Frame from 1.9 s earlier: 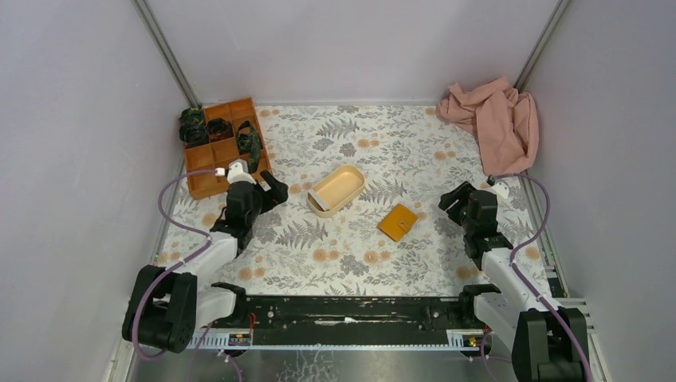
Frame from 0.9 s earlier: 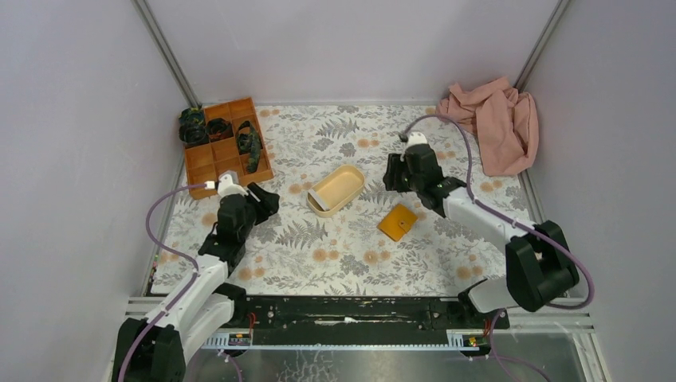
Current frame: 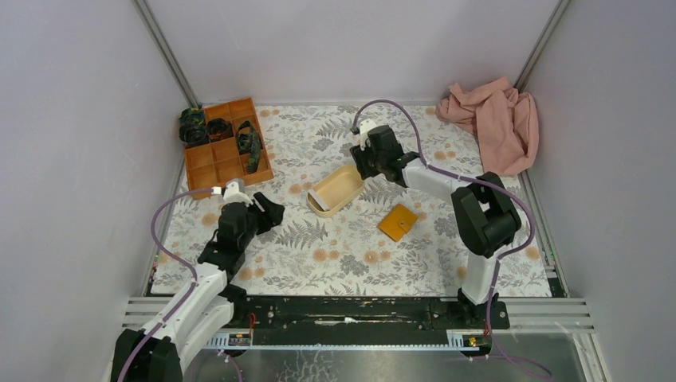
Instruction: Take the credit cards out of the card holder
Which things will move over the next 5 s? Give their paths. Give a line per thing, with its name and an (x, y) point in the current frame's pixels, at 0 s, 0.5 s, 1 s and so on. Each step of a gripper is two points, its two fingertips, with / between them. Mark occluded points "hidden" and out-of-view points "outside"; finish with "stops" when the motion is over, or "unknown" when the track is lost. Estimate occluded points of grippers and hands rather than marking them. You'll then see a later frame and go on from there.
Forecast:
cream oval tray: (336, 190) (336, 190) (336, 190) (337, 190) (336, 189) (336, 186) (340, 184) (345, 182) (350, 180) stops
robot's right gripper: (357, 167)/(369, 160) (355, 170)/(365, 163) (356, 171)/(364, 166) (358, 170)/(363, 167) (360, 169)/(362, 168) (361, 169)/(362, 168) (366, 170)/(367, 170) (374, 171)/(374, 171) (380, 173)/(380, 173) (382, 174)/(384, 174) (382, 173)/(390, 172)

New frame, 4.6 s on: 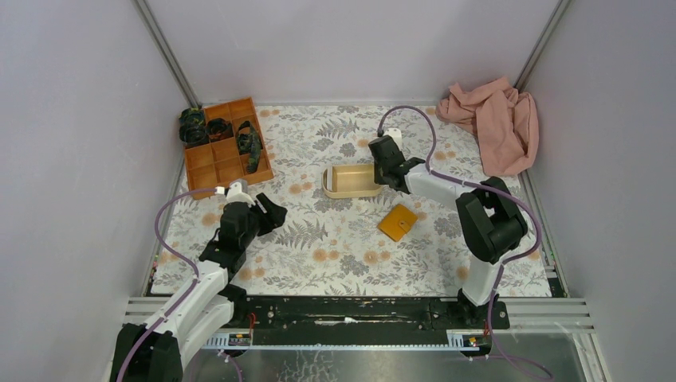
orange card holder: (397, 223) (397, 223) (397, 223) (397, 223) (396, 223) (386, 223) (384, 223) (374, 229) (371, 230) (375, 234) (379, 238)
robot's left gripper: (271, 214)/(287, 208) (273, 214)/(290, 209) (333, 235)/(348, 238) (347, 245)/(370, 248) (350, 250)/(376, 253) (336, 244)/(363, 245) (338, 245)/(364, 247) (339, 245)/(366, 246) (329, 219)/(340, 218) (345, 229)/(355, 229) (361, 247)/(373, 248)
robot's right gripper: (380, 173)/(385, 172) (388, 179)/(402, 178) (409, 202)/(420, 204) (421, 211)/(423, 211) (416, 216)/(418, 216) (402, 219)/(404, 219) (399, 209)/(403, 209) (389, 216)/(394, 215) (389, 211)/(393, 211) (391, 217)/(391, 217) (388, 216)/(388, 216)

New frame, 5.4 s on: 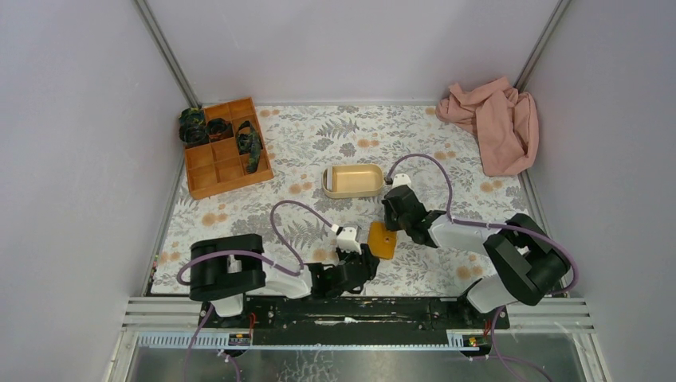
robot's left gripper: (366, 258)/(378, 260) (358, 256)/(371, 257) (365, 252)/(381, 253) (358, 246)/(373, 245) (359, 246)/(373, 245) (357, 246)/(371, 245) (350, 249)/(367, 248) (341, 245)/(361, 245) (346, 248)/(367, 248) (358, 246)/(379, 247) (377, 247)/(397, 251)
robot's right gripper: (386, 217)/(387, 216) (383, 218)/(395, 214) (386, 236)/(395, 232) (382, 241)/(395, 234) (382, 235)/(384, 234) (384, 240)/(386, 239) (381, 235)/(383, 235) (376, 224)/(378, 223) (390, 223)/(392, 222) (413, 227)/(415, 227) (416, 231)/(418, 231)

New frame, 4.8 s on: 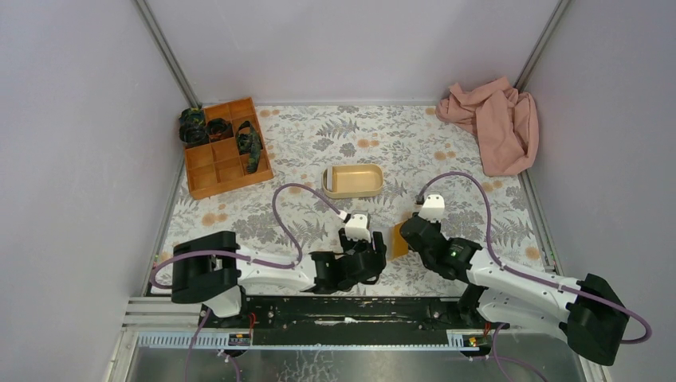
robot's left gripper: (364, 246)/(385, 248) (389, 253)/(392, 254) (389, 256)/(389, 256) (388, 253)/(395, 254) (386, 253)/(393, 255) (376, 256)/(383, 257) (371, 256)/(378, 257) (368, 259)/(377, 261) (359, 245)/(371, 247) (378, 242)/(387, 243) (375, 241)/(391, 242)
robot's right gripper: (415, 229)/(417, 229) (417, 229)/(421, 229) (414, 228)/(427, 228) (414, 224)/(419, 224) (405, 226)/(408, 226) (383, 228)/(389, 226) (373, 229)/(387, 223) (371, 222)/(385, 218) (391, 226)/(403, 224) (392, 223)/(404, 221) (396, 222)/(408, 221)

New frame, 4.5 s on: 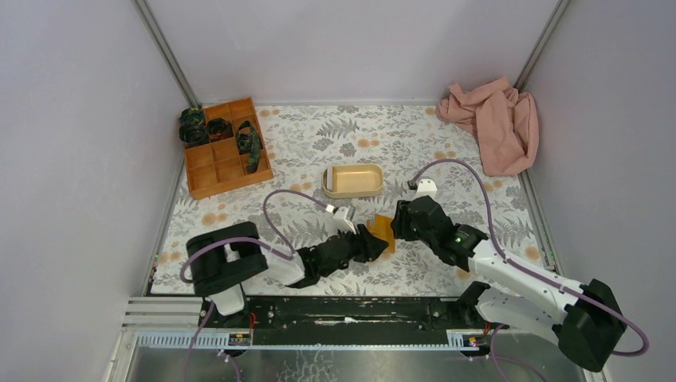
orange card holder: (381, 234) (382, 234) (382, 234) (383, 234) (385, 233) (371, 226) (369, 221) (375, 223) stops
robot's left gripper: (378, 242)/(387, 243) (375, 242)/(391, 243) (369, 232)/(388, 233) (367, 237)/(384, 238) (388, 241)/(388, 241) (370, 234)/(370, 234) (375, 232)/(375, 232) (386, 245)/(386, 245) (391, 254)/(395, 256) (385, 248)/(406, 257) (364, 229)/(382, 233)
robot's right gripper: (392, 223)/(404, 221) (396, 222)/(408, 221) (396, 224)/(408, 223) (396, 224)/(409, 223) (400, 224)/(413, 223) (398, 226)/(412, 224) (402, 226)/(417, 224) (424, 226)/(439, 226) (448, 210)/(461, 214) (440, 214)/(453, 217) (431, 216)/(434, 217)

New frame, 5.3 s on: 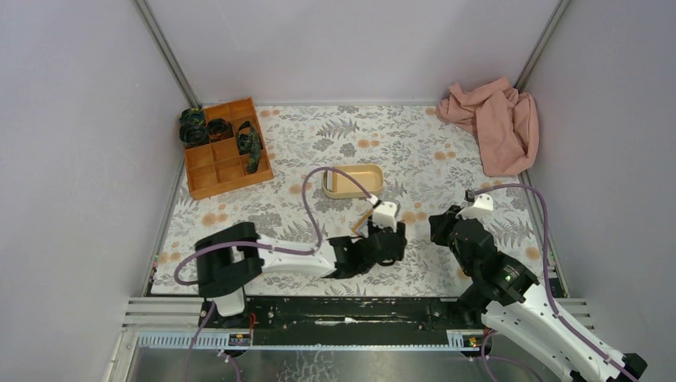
orange card holder: (373, 226) (382, 231) (378, 232) (366, 231) (365, 231) (364, 231) (367, 232) (372, 234) (377, 236) (382, 236) (389, 236)
robot's left gripper: (389, 237)/(405, 241) (398, 252)/(410, 256) (391, 259)/(403, 263) (393, 259)/(405, 263) (393, 275)/(405, 283) (357, 259)/(370, 263) (336, 258)/(353, 260) (358, 245)/(376, 247) (362, 242)/(379, 243) (369, 240)/(384, 241) (384, 239)/(400, 240)
robot's right gripper: (431, 216)/(431, 217) (429, 216)/(430, 216) (408, 217)/(410, 218) (406, 226)/(407, 227) (388, 212)/(392, 212) (372, 220)/(379, 219) (375, 232)/(382, 231) (389, 247)/(397, 246) (389, 246)/(396, 245) (390, 245)/(397, 245) (398, 248)/(405, 248)

